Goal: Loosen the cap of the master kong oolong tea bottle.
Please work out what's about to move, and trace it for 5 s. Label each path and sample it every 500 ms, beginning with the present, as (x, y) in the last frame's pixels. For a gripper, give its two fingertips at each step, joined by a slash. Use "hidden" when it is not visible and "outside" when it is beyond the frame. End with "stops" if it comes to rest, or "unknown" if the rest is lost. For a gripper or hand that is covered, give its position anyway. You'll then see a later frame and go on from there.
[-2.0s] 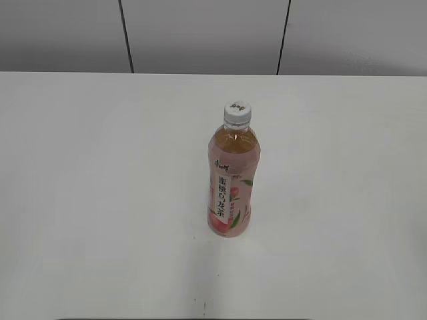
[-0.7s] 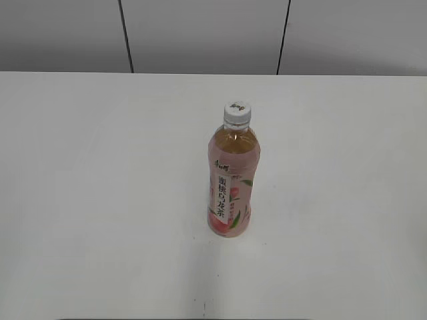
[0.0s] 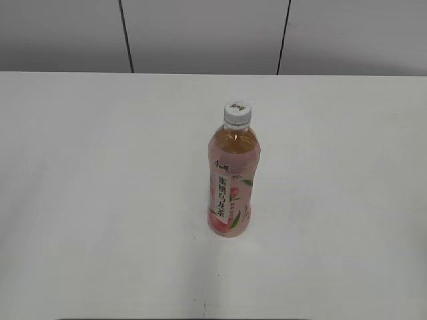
pink oolong tea bottle with white cap: (233, 174) (233, 174) (233, 174) (233, 174) (233, 174) (233, 174) (233, 174) (233, 174) (233, 174) (242, 175) (264, 186)
robot's left gripper: outside outside outside (131, 167)/(153, 193) (169, 205)/(194, 236) (193, 180)/(219, 209) (205, 155)/(233, 180) (223, 157)/(250, 183) (236, 158)/(255, 175) (241, 161)/(259, 180) (267, 171)/(283, 198)

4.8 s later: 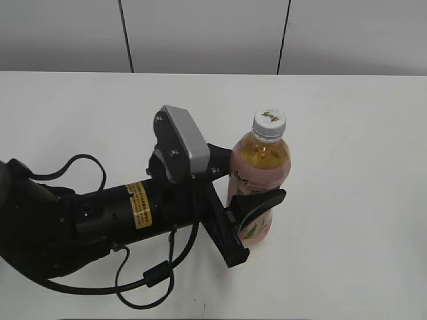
pink oolong tea bottle with white cap: (258, 179) (274, 200) (278, 201) (289, 193) (286, 209) stops
robot's left gripper: (262, 164)/(279, 189) (279, 184)/(295, 213) (283, 185)/(299, 213) (293, 178)/(309, 205) (291, 195)/(306, 222) stops
robot's right gripper: outside outside outside outside outside outside outside outside outside (326, 125)/(364, 121) (269, 120)/(308, 114)

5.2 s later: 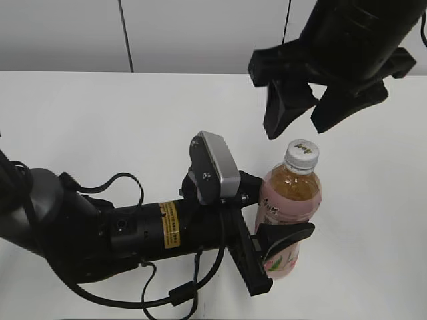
robot's right gripper: (273, 131)/(312, 125) (279, 143)/(312, 138) (281, 159)/(312, 155) (286, 163)/(304, 153) (298, 169)/(292, 148) (304, 168)/(292, 147) (305, 173)/(292, 136) (257, 105)/(292, 94) (262, 128)/(305, 127) (268, 130)/(311, 128) (280, 152)/(323, 149)

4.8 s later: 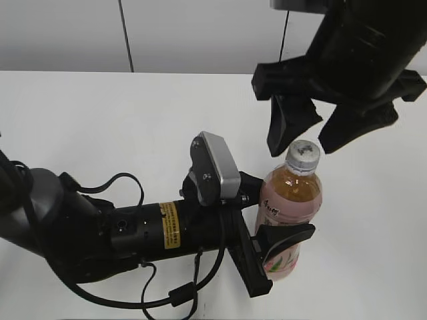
robot's right gripper: (276, 149)/(319, 146) (278, 153)/(319, 151) (287, 154)/(311, 152) (296, 162)/(301, 144) (309, 162)/(298, 140) (310, 162)/(298, 139) (312, 172)/(300, 129) (273, 139)/(300, 111) (263, 130)/(310, 128) (274, 138)/(321, 135) (272, 148)/(318, 145)

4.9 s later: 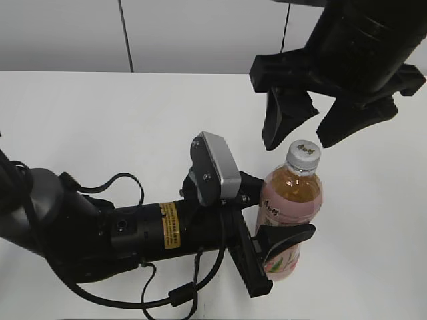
robot's right gripper: (271, 143)/(316, 140) (277, 153)/(316, 150) (286, 153)/(309, 150) (293, 161)/(300, 143) (305, 162)/(295, 140) (307, 160)/(296, 139) (311, 164)/(299, 134) (290, 175)/(291, 135) (261, 119)/(310, 117) (270, 113)/(320, 116) (279, 147)/(328, 148)

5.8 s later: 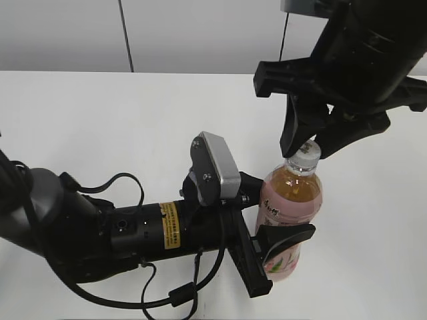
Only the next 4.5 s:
robot's right gripper: (285, 151)/(312, 152) (291, 158)/(306, 146) (304, 163)/(296, 141) (309, 161)/(298, 140) (314, 158)/(302, 136) (311, 159)/(301, 137) (308, 170)/(297, 128) (268, 104)/(312, 95) (283, 126)/(334, 126) (284, 147)/(333, 147)

